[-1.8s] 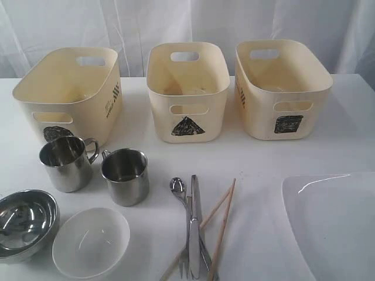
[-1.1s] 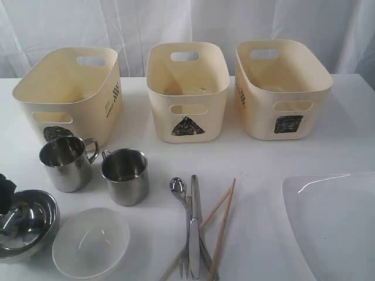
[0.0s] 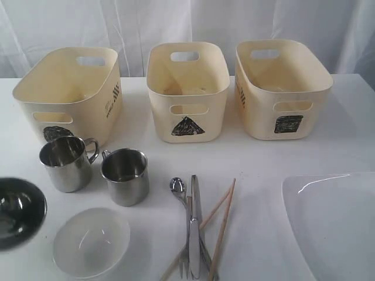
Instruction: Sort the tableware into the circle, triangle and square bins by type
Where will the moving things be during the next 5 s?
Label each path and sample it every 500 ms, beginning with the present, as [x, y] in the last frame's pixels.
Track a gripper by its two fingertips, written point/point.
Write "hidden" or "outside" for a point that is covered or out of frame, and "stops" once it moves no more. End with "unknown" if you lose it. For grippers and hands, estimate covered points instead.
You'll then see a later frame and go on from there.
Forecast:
steel bowl: [8, 214] [2, 96] [8, 42] [20, 31] [33, 28] [45, 56] [59, 93] [66, 111] stops
robot's left gripper: outside outside outside outside [5, 24]/[15, 23] [19, 52]/[29, 51] [18, 64]/[42, 61] outside outside outside/[12, 135] [2, 156]/[29, 144]

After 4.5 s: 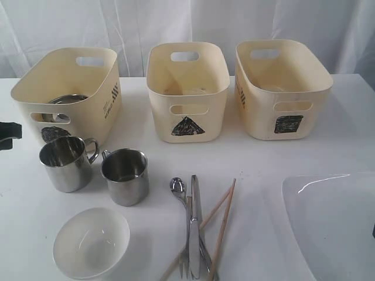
steel mug: [67, 163] [67, 163] [67, 163] [74, 162] [79, 160] [79, 155] [78, 146] [77, 138] hidden [63, 25] [74, 51]
robot's left gripper: outside/[12, 135] [2, 156]/[29, 144] [3, 166]/[35, 147] [22, 176]/[54, 159] [13, 137]/[42, 115] [63, 147]/[93, 133] [72, 173]/[84, 169] [50, 139]/[59, 137] outside [47, 2]/[55, 2] [60, 34]/[75, 35]

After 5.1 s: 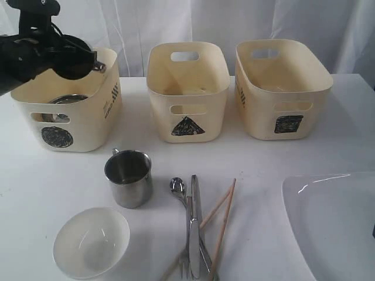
steel bowl: [67, 111] [80, 97] [59, 111] [59, 111] hidden hidden [59, 111] stops
steel mug: [77, 58] [96, 82] [96, 88] [96, 88] [96, 88] [96, 88] [96, 88] hidden hidden hidden [96, 88]
steel mug: [129, 178] [129, 178] [129, 178] [129, 178] [129, 178] [129, 178] [129, 178] [117, 149] [96, 100] [82, 70] [76, 67]
robot's left gripper: [56, 37]/[81, 39] [65, 47]/[89, 47] [71, 25]/[91, 24] [102, 120]/[104, 120] [96, 144]/[97, 143] [74, 135]/[100, 137] [96, 160]/[122, 154] [108, 178]/[114, 176] [98, 125]/[105, 123] [49, 17]/[58, 18] [59, 47]/[67, 48]

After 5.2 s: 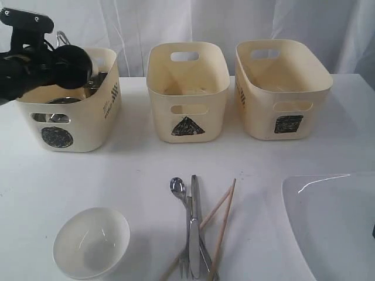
steel bowl: [59, 111] [64, 110] [67, 109] stops
steel mug: [74, 66] [68, 89] [65, 96] stops
white bowl: [91, 243] [91, 243] [91, 243] [91, 243] [91, 243] [91, 243] [91, 243] [83, 237] [86, 233] stops
robot's left gripper: [59, 56]/[67, 56] [60, 72]/[87, 73] [59, 49]/[83, 50] [67, 113]/[69, 113] [52, 202]/[62, 204] [50, 212]/[75, 211] [52, 214]/[76, 215] [74, 230]/[94, 233] [82, 219]/[102, 221] [99, 191]/[116, 194] [74, 195]/[88, 209]

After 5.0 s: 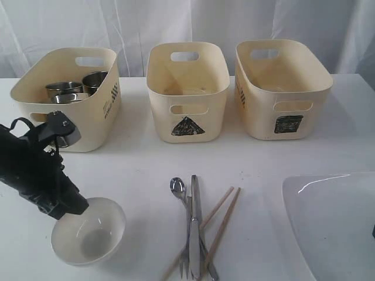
white bowl: [88, 232] [85, 230] [68, 94] [64, 36] [87, 65] [89, 70] stops
robot's left gripper: [74, 193]/[88, 207] [79, 218]/[86, 225] [75, 100]/[79, 103] [39, 2]/[46, 4] [69, 40]/[76, 43] [53, 19]/[80, 34] [55, 13]/[57, 14] outside outside outside outside

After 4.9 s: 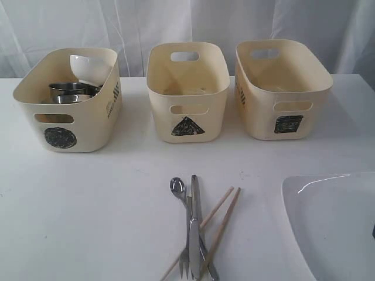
robot's right gripper: outside outside outside outside outside outside outside outside outside [270, 189]/[270, 189] [195, 218]/[195, 218]

